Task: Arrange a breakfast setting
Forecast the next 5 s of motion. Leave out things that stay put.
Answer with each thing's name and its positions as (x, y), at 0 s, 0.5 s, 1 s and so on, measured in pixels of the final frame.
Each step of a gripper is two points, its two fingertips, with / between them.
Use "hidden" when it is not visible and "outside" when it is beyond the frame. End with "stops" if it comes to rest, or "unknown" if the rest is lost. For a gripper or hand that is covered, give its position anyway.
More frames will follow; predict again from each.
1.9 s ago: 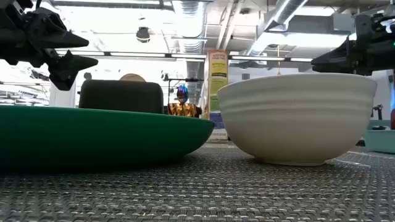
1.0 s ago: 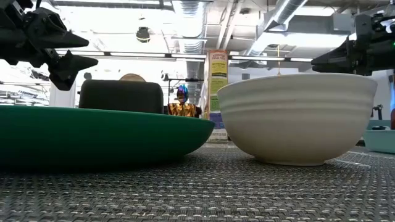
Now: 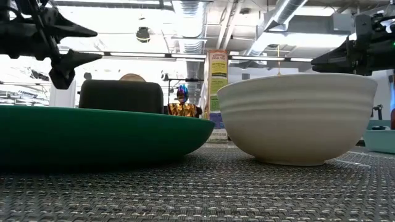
robot's left gripper: (101, 52)/(96, 32) outside outside outside (158, 34)/outside (157, 43)/outside (158, 70)/(145, 53) (136, 84)/(153, 77) (213, 70)/(250, 63) (214, 111)/(247, 112) (210, 117)/(238, 119)
robot's right gripper: (311, 64)/(312, 70) (311, 64)/(312, 70) (313, 46)/(312, 54) outside outside outside outside outside outside/(337, 8) outside/(337, 9) outside/(336, 11)

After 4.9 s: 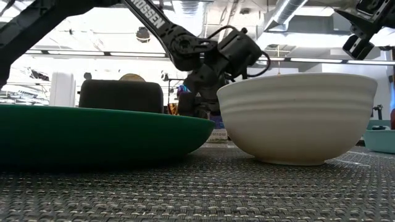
Panda Puffs cereal box: (217, 96) (217, 96) (217, 96) (217, 96) (217, 90) (219, 81) (224, 61) (236, 14) (212, 6) (182, 5) (168, 10)
robot's left gripper: (209, 116)/(238, 117) (212, 118)/(239, 122) (205, 123)/(234, 125) (205, 124)/(231, 126) (209, 128)/(221, 130) (213, 119)/(225, 122) (211, 92)/(223, 93) (208, 23)/(218, 22) (166, 21)/(167, 20) (131, 9)/(124, 10) (108, 20)/(95, 25)
robot's right gripper: outside/(336, 11) outside/(336, 13) outside/(333, 18) (342, 0)/(330, 21) (339, 3)/(329, 23) (339, 4)/(329, 24) (337, 17)/(328, 36) (337, 26)/(329, 44) (333, 39)/(327, 55) (328, 49)/(326, 65) (329, 51)/(326, 66)

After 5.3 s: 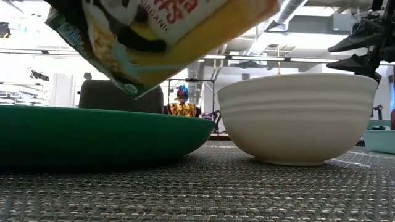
Panda Puffs cereal box: (165, 15) (168, 26) (177, 31) (185, 33) (195, 34) (203, 33) (205, 30) (204, 28) (208, 25) (208, 22) (208, 18)
robot's left gripper: (105, 25)/(91, 31) (114, 32)/(99, 38) (127, 31)/(113, 39) (136, 30)/(124, 39) (150, 28)/(139, 37) (157, 24)/(145, 34) (161, 21)/(150, 31) (164, 17)/(153, 29) (171, 11)/(160, 23) (177, 5)/(166, 17) (164, 11)/(153, 23)
robot's right gripper: (329, 51)/(326, 67) (329, 53)/(327, 68) (329, 54)/(327, 69) (330, 57)/(328, 72) (330, 60)/(328, 74) stops

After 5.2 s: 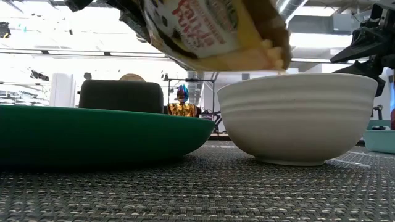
Panda Puffs cereal box: (209, 17) (203, 7) (194, 2) (186, 1) (187, 1) (224, 30) (227, 62) (226, 77) (225, 91) (223, 96) (222, 97)
robot's left gripper: (159, 12)/(148, 24) (151, 14)/(141, 25) (146, 12)/(145, 16) outside (179, 10)/(193, 5) (218, 64)/(231, 62) (222, 100)/(234, 98) (215, 106)/(226, 104) (223, 120)/(234, 120) (213, 125)/(224, 125) (210, 130)/(220, 130)

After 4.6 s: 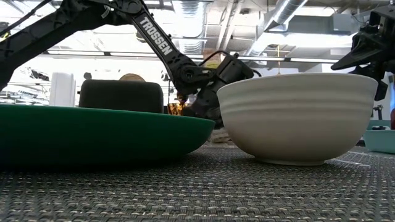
Panda Puffs cereal box: (222, 96) (222, 97) (223, 96) (224, 95) (224, 95) (223, 95) (224, 94) (224, 94) (221, 94) (219, 94) (211, 95)
robot's left gripper: (211, 127)/(222, 127) (209, 130)/(221, 130) (207, 132)/(226, 136) (210, 133)/(233, 140) (210, 139)/(234, 144) (212, 143)/(237, 149) (201, 134)/(224, 143) (183, 64)/(205, 66) (159, 34)/(180, 35) (155, 34)/(174, 37) (155, 33)/(175, 37)
robot's right gripper: (331, 69)/(331, 82) (331, 69)/(331, 82) (331, 69)/(331, 83) (332, 71)/(332, 87) (333, 73)/(333, 89) (316, 70)/(316, 81) (284, 96)/(287, 102) (249, 106)/(249, 107) (226, 123)/(227, 124) (228, 127)/(228, 127) (223, 115)/(224, 116)

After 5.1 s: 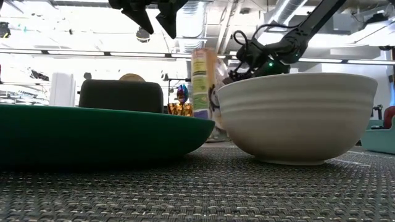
robot's left gripper: (155, 33)/(175, 37) (156, 33)/(176, 36) (165, 33)/(187, 34) (170, 32)/(192, 33) (174, 16)/(189, 16) (185, 47)/(186, 48) (190, 64)/(192, 62) (187, 83)/(188, 82) (185, 91)/(186, 91) (183, 92)/(183, 92) (183, 94)/(183, 94)
robot's right gripper: (222, 114)/(223, 114) (232, 114)/(232, 115) (225, 101)/(225, 102) (222, 96)/(222, 96) (256, 64)/(258, 65) (281, 57)/(286, 59) (287, 55)/(291, 57) (289, 55)/(293, 58) stops

